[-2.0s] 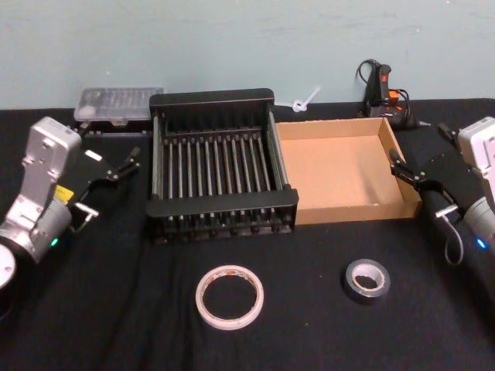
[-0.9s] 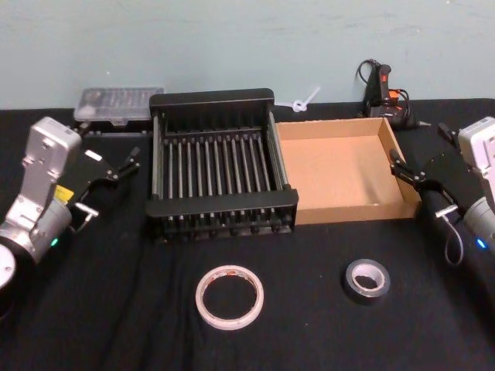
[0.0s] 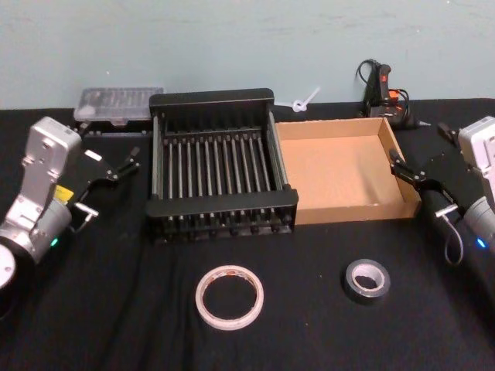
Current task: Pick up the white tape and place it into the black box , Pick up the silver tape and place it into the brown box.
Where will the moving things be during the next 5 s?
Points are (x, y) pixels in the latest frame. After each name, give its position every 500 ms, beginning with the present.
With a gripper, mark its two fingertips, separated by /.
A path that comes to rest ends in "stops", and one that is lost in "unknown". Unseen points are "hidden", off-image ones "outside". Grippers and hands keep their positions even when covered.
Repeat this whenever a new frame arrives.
robot's right gripper: (393, 149)/(438, 127) (387, 157)/(431, 136) (372, 174)/(414, 153) (364, 208)/(404, 185) (367, 246)/(406, 225) (366, 260)/(404, 240) (364, 270)/(402, 249) (364, 273)/(402, 252) (364, 272)/(401, 252) (368, 269)/(395, 254) (379, 265)/(388, 260)

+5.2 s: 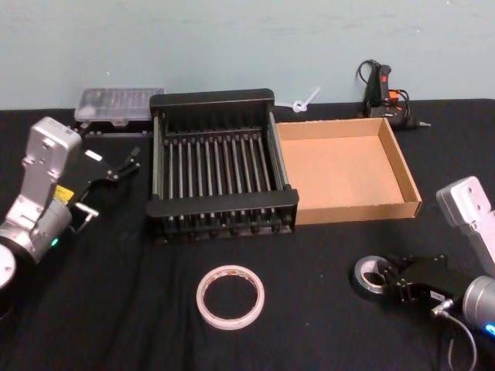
silver tape roll: (374, 277) (375, 248) (376, 218) (369, 184) (358, 148) (340, 143) (335, 154) (334, 165) stops
robot's right gripper: (381, 264)/(387, 260) (378, 252)/(385, 248) (382, 210)/(388, 207) (381, 162)/(388, 160) (367, 134)/(373, 132) (349, 132)/(356, 131) (348, 136)/(355, 135) (341, 137)/(360, 132) (333, 140)/(368, 130) (332, 140)/(369, 130) (335, 140)/(372, 129)

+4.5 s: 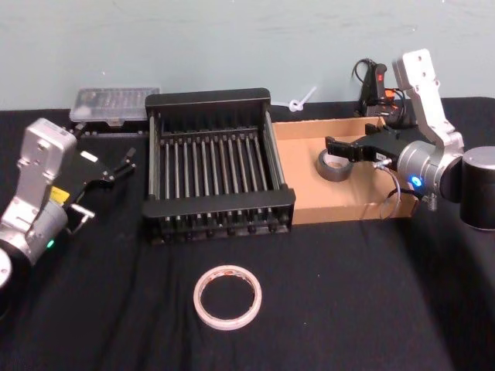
robot's right gripper: (332, 140)/(369, 130) (335, 140)/(372, 129) (341, 170)/(376, 152) (332, 225)/(363, 200) (295, 251)/(323, 221) (257, 263)/(282, 230) (236, 272)/(259, 236) (228, 286)/(249, 248) (226, 291)/(247, 253) stops

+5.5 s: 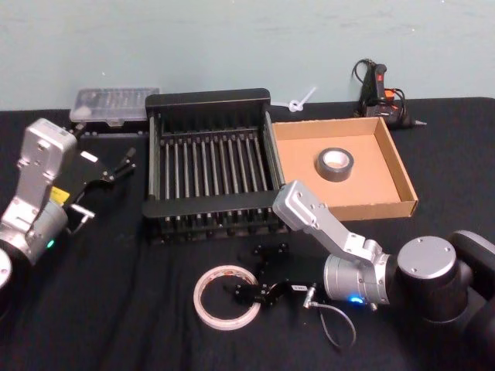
white tape roll: (229, 298) (227, 298) (235, 283) (243, 267) (249, 243) (244, 185) (238, 156) (233, 143) (231, 158) (229, 172) (229, 172)
robot's right gripper: (229, 283)/(244, 258) (236, 274)/(240, 266) (239, 271)/(242, 267) (249, 257)/(251, 253) (258, 216)/(261, 211) (258, 160)/(262, 156) (254, 124)/(258, 121) (244, 123)/(248, 120) (243, 130)/(247, 127) (237, 131)/(249, 124) (229, 136)/(256, 119)

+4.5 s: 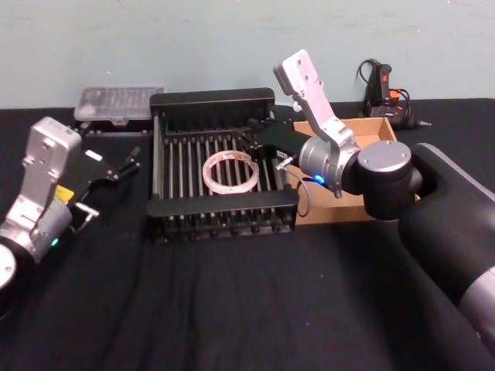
robot's right gripper: (237, 131)/(249, 124) (229, 136)/(256, 119) (226, 138)/(260, 117) (248, 139)/(282, 116) (311, 128)/(350, 110) (357, 121)/(401, 109) (357, 130)/(401, 115) stops

